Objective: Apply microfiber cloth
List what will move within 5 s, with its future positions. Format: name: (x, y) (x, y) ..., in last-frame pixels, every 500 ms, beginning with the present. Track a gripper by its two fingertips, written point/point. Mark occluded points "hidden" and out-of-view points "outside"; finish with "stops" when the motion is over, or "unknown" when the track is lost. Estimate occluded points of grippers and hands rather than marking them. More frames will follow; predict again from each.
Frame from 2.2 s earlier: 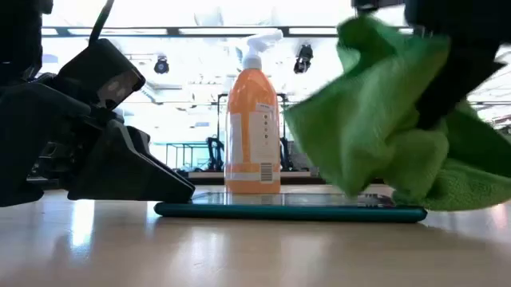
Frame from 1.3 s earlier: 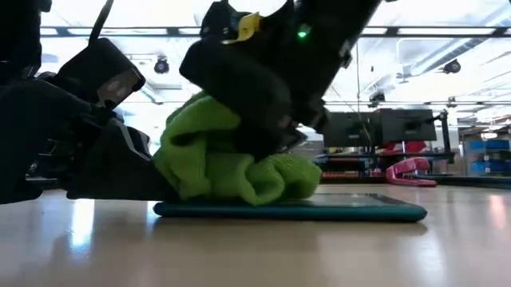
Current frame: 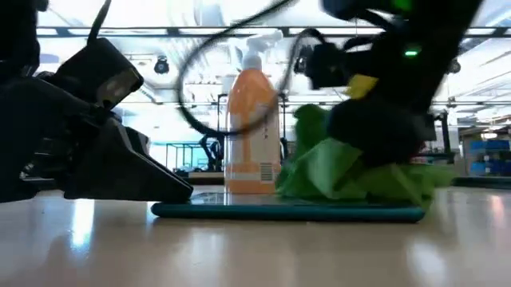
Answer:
green microfiber cloth: (358, 166) (255, 163) (297, 130) (334, 159) (268, 155) (192, 107) (193, 116) (184, 158) (141, 155) (149, 158) (198, 169)
teal tablet: (287, 206) (227, 209) (227, 209) (227, 209) (221, 209) (210, 209) (208, 210) (216, 207) (217, 205) (220, 205) (225, 204)
left gripper: (188, 197)/(192, 189) (188, 199)/(192, 190) (188, 198)/(192, 190) (188, 198)/(192, 190) (187, 199)/(191, 191) (171, 195)/(183, 185) (81, 152)/(99, 147) (89, 214)/(104, 205) (95, 213)/(109, 204) (102, 212)/(117, 201) (113, 210)/(128, 198)
right gripper: (364, 182)/(356, 177) (270, 177)/(262, 172) (315, 142)/(308, 137) (361, 177)/(353, 172) (292, 177)/(284, 171) (212, 121)/(204, 116) (233, 131)/(225, 125) (203, 169)/(195, 163) (164, 167)/(156, 161) (167, 172)/(159, 166) (204, 183)/(196, 178)

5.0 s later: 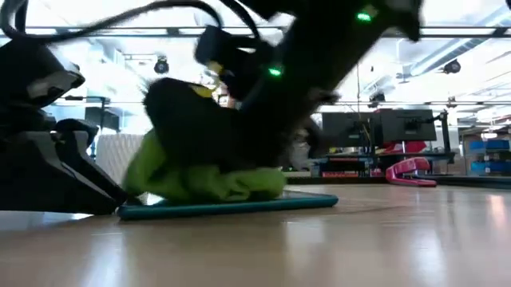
green microfiber cloth: (198, 169) (96, 156) (255, 131) (148, 158) (105, 115) (208, 72) (290, 115) (371, 158) (383, 169) stops
teal tablet: (225, 204) (232, 206) (233, 206) (231, 213) (228, 238) (228, 238) (228, 238) (228, 238) (244, 238) (253, 232) (249, 206)
left gripper: (113, 210)/(128, 198) (112, 210)/(128, 198) (113, 210)/(129, 198) (114, 210)/(129, 198) (115, 208)/(129, 198) (116, 204)/(130, 196) (112, 197)/(128, 190) (109, 190)/(127, 183) (148, 199)/(158, 191) (163, 198)/(169, 189) (167, 197)/(174, 189)
right gripper: (204, 183)/(196, 178) (128, 175)/(120, 167) (276, 129)/(268, 124) (188, 172)/(179, 165) (128, 111)/(120, 101) (235, 65)/(225, 57) (306, 110)/(296, 103) (377, 155)/(367, 148) (375, 59)/(391, 59) (370, 89)/(424, 102) (333, 177)/(374, 231)

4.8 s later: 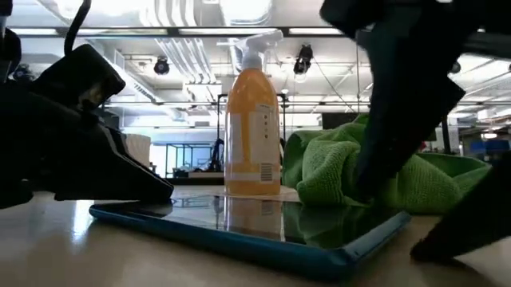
green microfiber cloth: (383, 169) (383, 169) (379, 170) (378, 171) (378, 171) (378, 174) (378, 191) (378, 196) (377, 194) (375, 193) (373, 194)
teal tablet: (255, 228) (240, 174) (197, 107) (210, 70) (237, 41) (295, 34) (357, 157) (368, 181) (371, 177) (368, 178) (362, 181)
left gripper: (168, 198)/(173, 189) (166, 196)/(174, 188) (127, 166)/(143, 159) (102, 130)/(121, 125) (79, 94)/(101, 89) (86, 114)/(102, 110) (102, 164)/(120, 156) (125, 178)/(138, 168) (133, 177)/(145, 169) (155, 188)/(165, 178) (181, 201)/(189, 189)
right gripper: (361, 196)/(415, 254) (291, 148)/(311, 196) (244, 41)/(252, 66) outside outside outside (401, 183)/(409, 203) (410, 183)/(416, 203) (435, 116)/(468, 135) (422, 122)/(456, 139) (399, 151)/(425, 165)

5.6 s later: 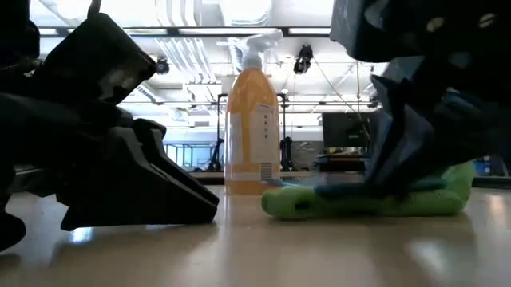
teal tablet: (356, 184) (357, 180) (359, 177) (360, 175) (365, 177) (367, 176) (375, 173) (388, 171) (397, 171) (402, 172) (402, 172)
left gripper: (212, 218)/(218, 202) (234, 214)/(239, 199) (256, 211)/(261, 197) (269, 209)/(273, 195) (255, 205)/(259, 196) (230, 202)/(234, 196) (218, 201)/(222, 195) stops
right gripper: (370, 187)/(388, 196) (335, 177)/(348, 183) (299, 168)/(308, 170) (258, 164)/(264, 164) (281, 183)/(291, 183) (274, 188)/(282, 188) (279, 176)/(286, 176) (306, 158)/(313, 158) (326, 161)/(334, 161) (334, 173)/(342, 173) (315, 176)/(323, 176)

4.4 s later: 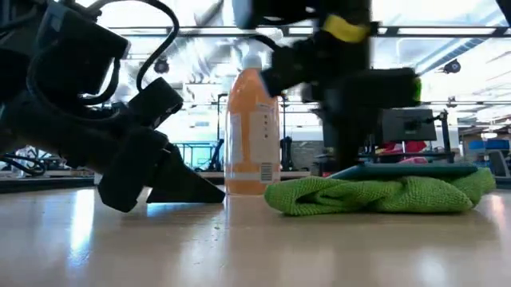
green microfiber cloth: (379, 191) (379, 191) (379, 189) (379, 185) (379, 185) (231, 189) (141, 192) (179, 188) (178, 193) (181, 190) (192, 185)
teal tablet: (402, 172) (402, 172) (420, 180) (447, 192) stops
left gripper: (221, 200)/(225, 195) (221, 200)/(225, 195) (221, 200)/(225, 195) (221, 200)/(225, 195) (226, 200)/(230, 194) (203, 156)/(208, 150) (164, 166)/(173, 159) (195, 190)/(204, 184) (195, 194)/(207, 185) (196, 192)/(206, 184) (204, 185)/(211, 180)
right gripper: (339, 172)/(347, 172) (320, 176)/(328, 176) (356, 173)/(364, 173) (430, 164)/(440, 163) (427, 163)/(437, 165) (286, 191)/(285, 186) (260, 152)/(262, 151) (383, 109)/(390, 111) outside (436, 166)/(442, 167) (430, 177)/(437, 178)

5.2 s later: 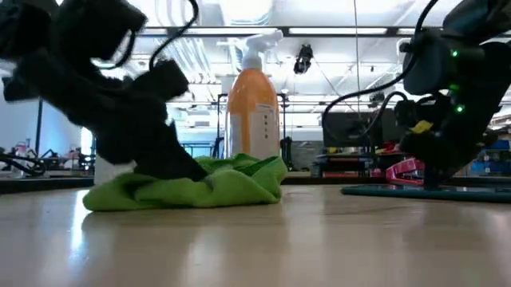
green microfiber cloth: (188, 185) (188, 180) (188, 182) (187, 182) (186, 182) (184, 182) (183, 182) (160, 183) stops
teal tablet: (447, 192) (401, 200) (345, 224) (337, 228) (323, 205) (300, 166) (277, 127) (252, 54) (265, 10) hidden hidden
left gripper: (201, 182)/(209, 177) (227, 121)/(224, 94) (248, 207)/(255, 199) (233, 213)/(243, 205) (233, 213)/(242, 205) (233, 213)/(241, 204) (233, 213)/(241, 203) (138, 200)/(169, 198) (122, 50)/(142, 53) (223, 9)/(231, 6) (219, 6)/(227, 4)
right gripper: (425, 187)/(433, 187) (402, 190)/(415, 191) (393, 187)/(401, 192) (411, 182)/(428, 191) (402, 181)/(420, 196) (358, 159)/(372, 177) (315, 136)/(324, 158) (288, 52)/(297, 76) outside outside outside

